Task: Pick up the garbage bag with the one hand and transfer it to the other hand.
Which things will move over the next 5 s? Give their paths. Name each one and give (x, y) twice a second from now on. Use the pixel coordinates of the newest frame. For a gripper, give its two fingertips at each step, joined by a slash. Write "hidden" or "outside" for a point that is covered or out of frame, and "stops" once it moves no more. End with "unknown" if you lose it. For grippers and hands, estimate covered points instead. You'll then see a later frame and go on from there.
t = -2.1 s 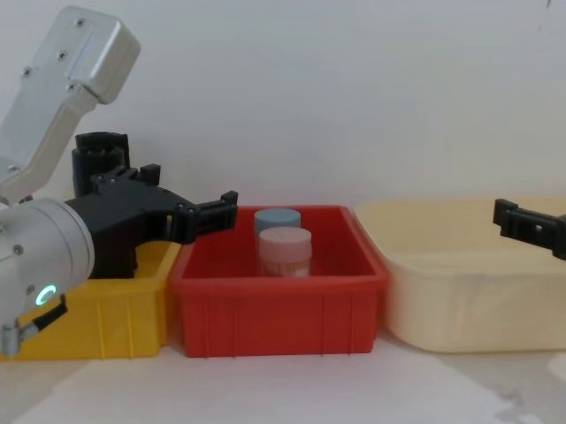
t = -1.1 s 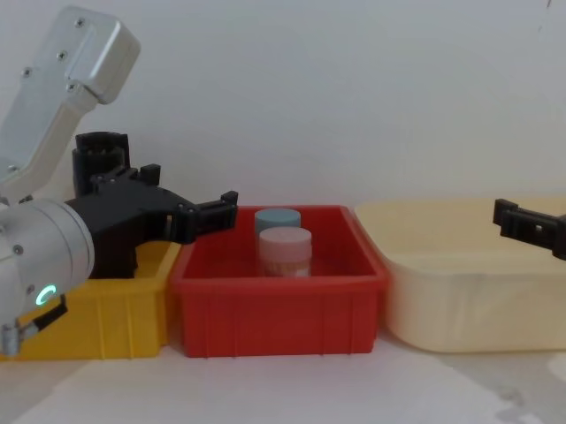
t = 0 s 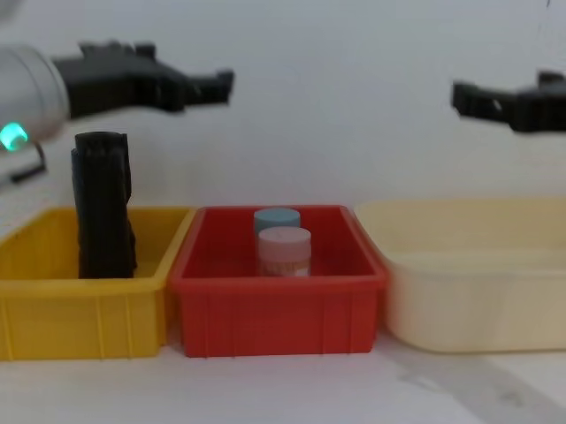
left gripper: (228, 88)/(150, 58) (103, 26)/(40, 13) (50, 46)/(14, 43) (72, 77)/(41, 78) (97, 119)/(68, 119) (114, 151)/(88, 149) (123, 168)/(98, 164) (129, 179)/(105, 174) (134, 190)/(112, 183) (138, 198)/(117, 189) (138, 199)/(117, 190)
right gripper: (456, 98)/(541, 85) (324, 4)/(363, 0) (247, 21)/(298, 15) (227, 60)/(278, 53) (229, 90)/(278, 83) (250, 110)/(297, 104) (267, 130)/(314, 124) (264, 148)/(311, 141) (261, 166)/(308, 159) (259, 191)/(305, 183) (256, 219)/(302, 208)

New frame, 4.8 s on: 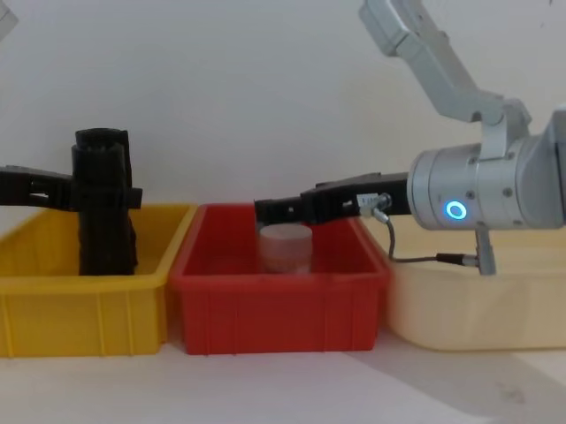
black garbage bag roll: (104, 224) (104, 224) (103, 224) (99, 224) (98, 224) (97, 224) (97, 221) (118, 145) (178, 90) (261, 60) (343, 30)
pink-lidded toothpick jar: (286, 265) (286, 265) (286, 265) (285, 265) (283, 264) (283, 264) (285, 253) (302, 166) (351, 125) (419, 127) (488, 129)
left gripper: (138, 199)/(117, 190) (138, 199)/(117, 190) (135, 198)/(117, 191) (129, 197)/(118, 192) (125, 196)/(117, 192) (124, 196)/(117, 192) (124, 194)/(117, 190) (143, 115)/(135, 110) outside outside outside
right gripper: (258, 213)/(303, 203) (254, 229)/(299, 215) (252, 239)/(290, 223) (253, 239)/(278, 227) (254, 239)/(270, 229) (255, 238)/(268, 230) (258, 225)/(271, 218) (276, 131)/(289, 126) (325, 80)/(342, 76) (393, 71)/(417, 65) (460, 61)/(492, 54)

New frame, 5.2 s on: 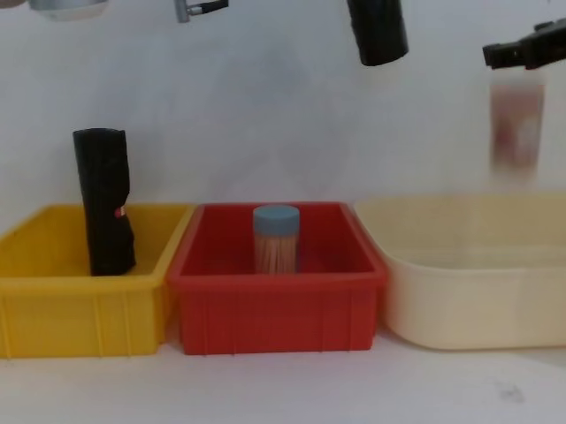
black garbage bag roll: (376, 18) (388, 19) (395, 20) (397, 20) (397, 20) (396, 20) (392, 20) (389, 21) (382, 21) (381, 21) (426, 25)
pink-lidded toothpick jar: (516, 130) (502, 213) (497, 246) stops
right gripper: (487, 57)/(522, 49) (483, 62)/(540, 41) (456, 37)/(518, 16) outside outside (364, 6)/(412, 0) (349, 11)/(399, 0) (346, 8)/(384, 0) (349, 5)/(369, 0) (348, 5)/(366, 0) (393, 16)/(410, 7)

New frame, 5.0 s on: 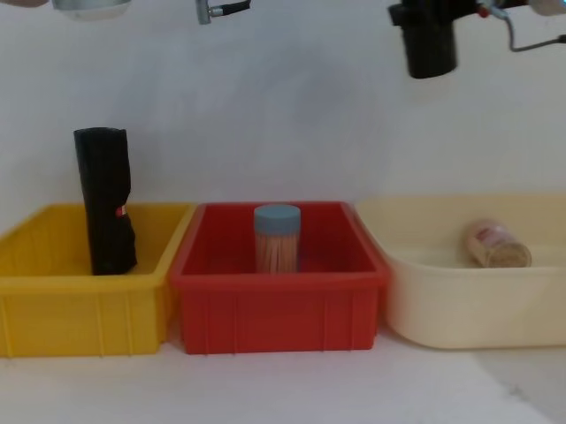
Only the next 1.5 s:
black garbage bag roll: (426, 25) (474, 107) (522, 190) (561, 256)
right gripper: (393, 16)/(410, 7) (450, 31)/(466, 18) (507, 46)/(522, 29) (553, 58)/(564, 37)

